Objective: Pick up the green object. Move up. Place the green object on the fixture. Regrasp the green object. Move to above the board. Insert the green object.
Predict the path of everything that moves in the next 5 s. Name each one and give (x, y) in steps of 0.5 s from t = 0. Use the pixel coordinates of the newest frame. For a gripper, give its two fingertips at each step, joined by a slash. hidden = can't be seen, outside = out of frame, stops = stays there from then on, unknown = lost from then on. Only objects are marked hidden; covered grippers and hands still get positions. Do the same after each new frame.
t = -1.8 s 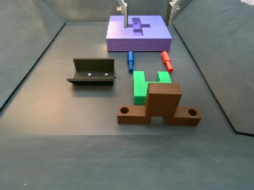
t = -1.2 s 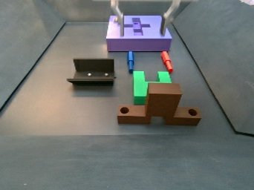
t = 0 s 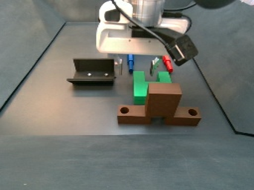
green U-shaped block: (154, 88) (154, 88) (154, 88) (154, 88) (154, 87) (154, 87) (153, 87) (154, 79) (150, 72) (142, 68) (127, 54)
gripper: (120, 72)/(149, 73) (122, 77)/(150, 78) (123, 80)/(150, 81) (123, 80)/(150, 81) (131, 79)/(143, 80) (131, 80)/(143, 81) (130, 80)/(142, 80) (130, 74)/(143, 74) (130, 66)/(143, 67) (118, 59)/(132, 61) (105, 44)/(119, 45)

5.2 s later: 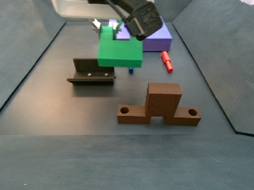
green U-shaped block: (120, 48) (112, 46) (102, 53) (92, 61) (91, 62) (92, 62) stops
gripper: (100, 38)/(114, 39) (91, 34)/(105, 35) (83, 38)/(96, 39) (73, 48)/(86, 50) (70, 47)/(83, 50) (74, 51)/(86, 52) (65, 50)/(93, 52) (63, 49)/(92, 48) (60, 36)/(90, 39) (57, 30)/(88, 35) (55, 29)/(87, 33)

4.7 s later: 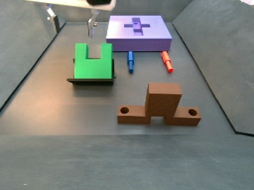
green U-shaped block: (93, 62) (93, 62) (93, 62) (93, 62) (93, 62) (93, 62) (93, 62) (88, 60) (87, 59) (87, 59) (81, 29)
gripper: (57, 31)/(88, 35) (54, 27)/(85, 29) (53, 28)/(84, 26) (61, 44)/(90, 43) (65, 53)/(94, 51) (62, 56)/(91, 56) (61, 56)/(90, 56) (69, 55)/(82, 55) (67, 54)/(80, 54) (68, 54)/(81, 54) (64, 40)/(78, 39)

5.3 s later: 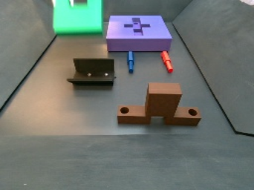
green U-shaped block: (78, 12) hidden hidden hidden hidden hidden hidden (136, 7) (136, 11) (138, 15) (138, 21)
gripper: (55, 6)/(71, 6) outside outside outside outside outside outside (120, 1)/(130, 1) (120, 6)/(130, 7) (124, 10)/(133, 10) (123, 17)/(133, 17)

